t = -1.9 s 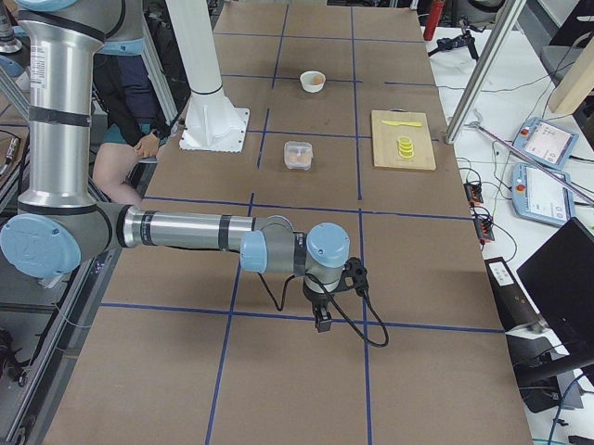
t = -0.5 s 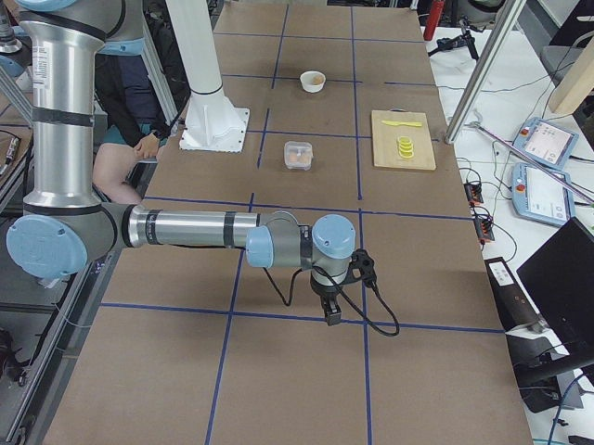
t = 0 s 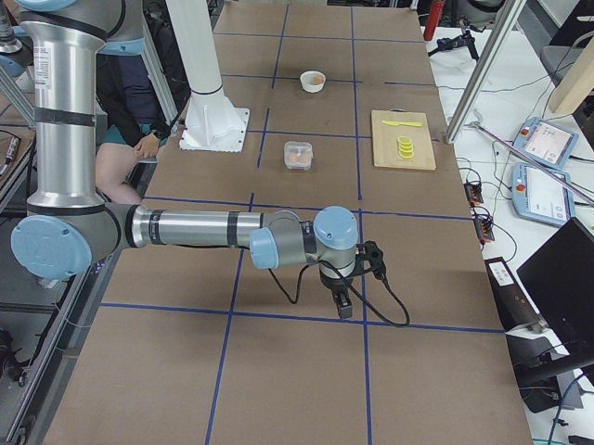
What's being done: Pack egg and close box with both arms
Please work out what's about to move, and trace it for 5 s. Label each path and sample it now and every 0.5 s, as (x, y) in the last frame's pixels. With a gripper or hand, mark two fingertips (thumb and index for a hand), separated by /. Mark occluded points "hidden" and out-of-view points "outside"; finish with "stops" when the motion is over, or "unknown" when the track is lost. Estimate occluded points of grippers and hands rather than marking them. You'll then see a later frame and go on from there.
robot's left gripper: outside outside (356, 7)/(344, 12) (344, 29)/(333, 32) (329, 52)/(322, 55) (321, 65)/(313, 71) (317, 75)/(310, 81) (316, 77)/(308, 83) stops
robot's right gripper: (332, 282)/(342, 313) (340, 271)/(349, 302) (340, 270)/(350, 301) (339, 271)/(348, 302) stops

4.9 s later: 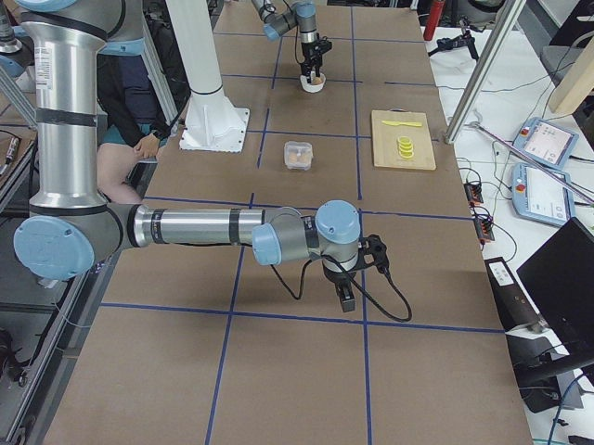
brown egg: (317, 81) (317, 81) (317, 81) (318, 81) (319, 81) (324, 75) (328, 73) (331, 74) (324, 86) (311, 103) (298, 120)
robot's left gripper: (316, 80)/(308, 86) (317, 82)/(309, 87) (317, 83)/(310, 88) (317, 84)/(310, 88) (318, 83)/(312, 87) (325, 75)/(318, 79) (327, 72)/(320, 74) (332, 77)/(324, 78) (323, 88)/(314, 88) (310, 104)/(300, 103) (301, 124)/(291, 124)

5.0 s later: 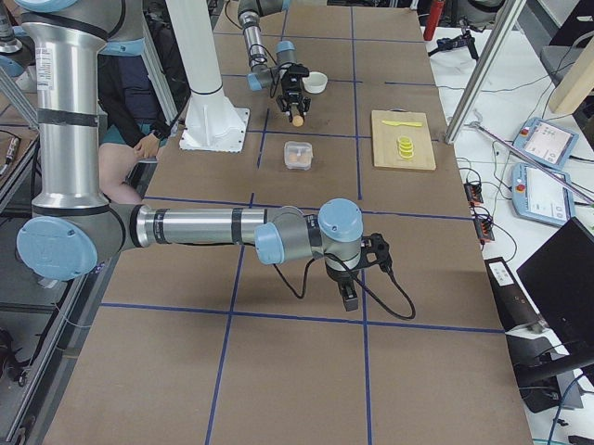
brown egg: (298, 121) (298, 132) (298, 138) (297, 142) (296, 144) (295, 144) (294, 149) stops
robot's left gripper: (301, 124)/(290, 124) (301, 136)/(290, 137) (301, 141)/(291, 141) (300, 144)/(290, 145) (299, 146)/(289, 146) (299, 146)/(288, 147) (300, 145)/(286, 146) (304, 140)/(285, 141) (309, 122)/(290, 124) (333, 85)/(318, 91) (362, 33)/(353, 44)

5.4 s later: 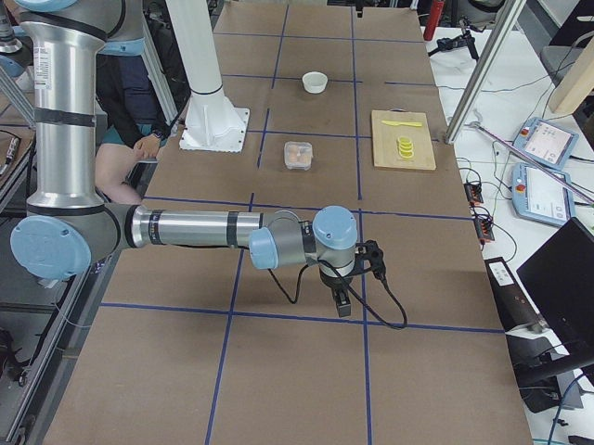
robot's left gripper: (361, 7)/(357, 19) outside outside outside outside outside stops
robot's right gripper: (333, 279)/(342, 310) (333, 278)/(342, 309) (333, 272)/(341, 303) (332, 230)/(336, 258) (324, 193)/(327, 218) (314, 165)/(314, 187) (307, 139)/(305, 160) (305, 127)/(304, 147) (312, 136)/(309, 155) (325, 163)/(326, 181) (331, 214)/(339, 236)

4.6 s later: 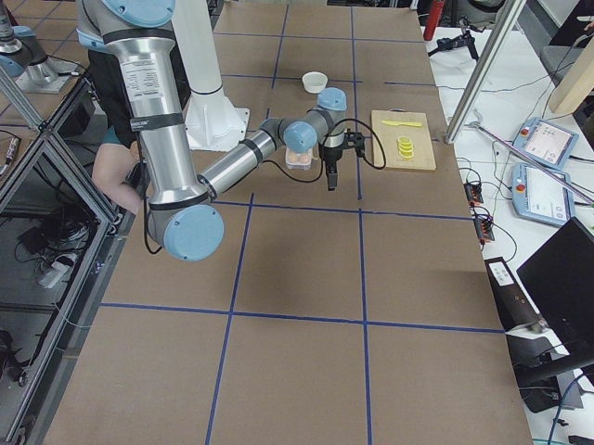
hand on the left: outside outside (142, 150)/(140, 157) (143, 150)/(142, 157) (144, 150)/(143, 156) (145, 149)/(144, 156) (145, 149)/(144, 156) (143, 150)/(143, 157) (144, 145)/(146, 153) (148, 133)/(155, 142) (150, 135)/(155, 143)
robot's right gripper: (328, 173)/(331, 192) (331, 227)/(339, 250) (311, 279)/(316, 307) (291, 294)/(290, 325) (288, 286)/(286, 318) stops

